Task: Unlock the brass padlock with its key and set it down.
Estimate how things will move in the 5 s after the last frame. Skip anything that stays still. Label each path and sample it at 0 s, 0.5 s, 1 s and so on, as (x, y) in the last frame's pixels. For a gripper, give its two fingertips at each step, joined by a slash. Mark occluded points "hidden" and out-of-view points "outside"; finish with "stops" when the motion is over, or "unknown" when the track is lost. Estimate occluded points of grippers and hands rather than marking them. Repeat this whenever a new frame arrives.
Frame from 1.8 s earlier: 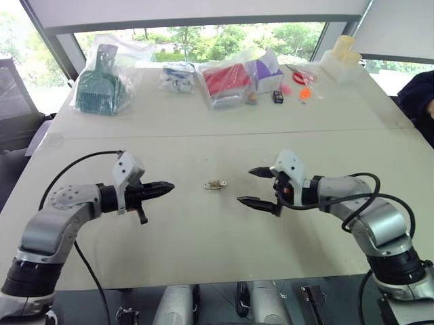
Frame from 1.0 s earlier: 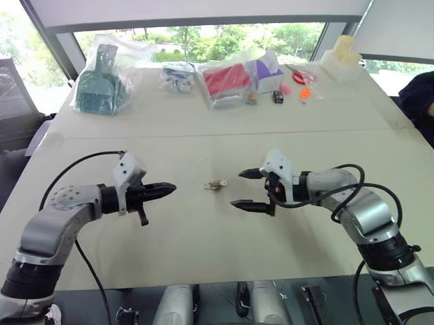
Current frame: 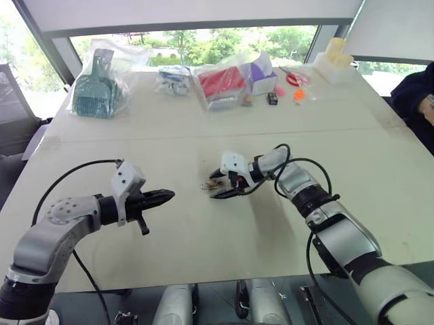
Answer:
brass padlock: (210, 185) (213, 181) (212, 179) (211, 179) (211, 179) (209, 181) (207, 185) (207, 185) (207, 184) (207, 178) (206, 171)
small silver key: (219, 183) hidden hidden hidden hidden hidden (218, 186) (218, 185) (218, 184) (217, 179) (216, 173)
left gripper: (174, 193)/(174, 195) (178, 182)/(178, 184) (195, 174)/(197, 181) (199, 166)/(206, 184) (199, 165)/(207, 185) (198, 172)/(202, 181) (199, 178)/(200, 180) (207, 179)/(208, 184) (214, 179)/(216, 188) (212, 174)/(215, 183) (211, 168)/(214, 177)
right gripper: (209, 177)/(210, 197) (213, 175)/(212, 184) (211, 174)/(211, 183) (211, 173)/(210, 183) (211, 173)/(210, 183) (210, 172)/(209, 188) (211, 167)/(210, 198) (224, 169)/(220, 200) (236, 171)/(231, 202) (225, 171)/(223, 190) (213, 171)/(214, 173)

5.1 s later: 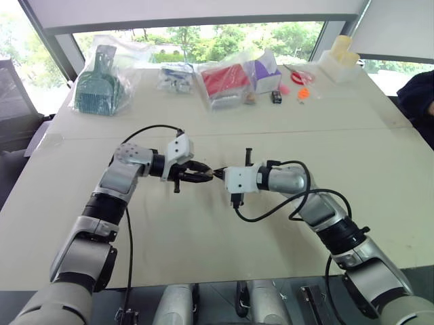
brass padlock: (206, 173) (207, 178) (209, 178) (205, 160) (204, 153) (203, 160) (201, 160) (199, 163) (197, 167) (194, 170) (192, 173)
small silver key: (216, 173) (217, 178) (218, 179) (214, 159) (214, 151) (214, 159) (210, 160) (208, 162) (206, 165) (203, 168) (201, 171)
left gripper: (210, 169)/(213, 178) (213, 173)/(213, 183) (215, 173)/(215, 183) (210, 157)/(212, 165) (209, 150)/(212, 158) (209, 158)/(212, 165) (206, 156)/(209, 165) (204, 159)/(207, 167) (205, 158)/(207, 172) (205, 158)/(208, 176) (205, 154)/(207, 180)
right gripper: (213, 171)/(213, 174) (215, 177)/(215, 180) (217, 179)/(217, 181) (220, 175)/(218, 161) (216, 176)/(215, 148) (210, 167)/(208, 139) (207, 161)/(205, 158) (205, 163)/(203, 160) (201, 166)/(200, 163) (198, 169)/(197, 166) (195, 171)/(195, 169)

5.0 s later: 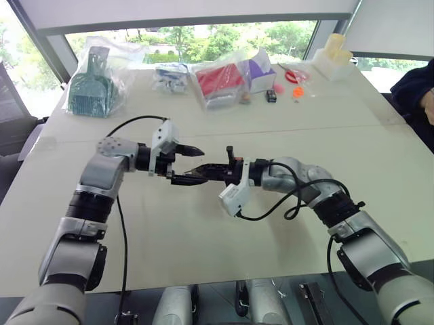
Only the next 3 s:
brass padlock: (192, 173) (194, 173) (194, 172) (195, 172) (200, 169) (208, 167) (213, 166)
small silver key: (201, 171) (203, 170) (203, 170) (203, 170) (209, 170) (217, 170) (222, 171)
left gripper: (205, 154)/(207, 180) (189, 152)/(193, 164) (189, 162)/(192, 169) (189, 172)/(190, 175) (187, 172)/(187, 174) (184, 171)/(184, 174) (182, 174)/(182, 175)
right gripper: (195, 171)/(195, 169) (199, 170)/(198, 167) (199, 170)/(198, 167) (199, 169)/(199, 167) (205, 170)/(203, 163) (213, 174)/(210, 159) (219, 177)/(214, 151)

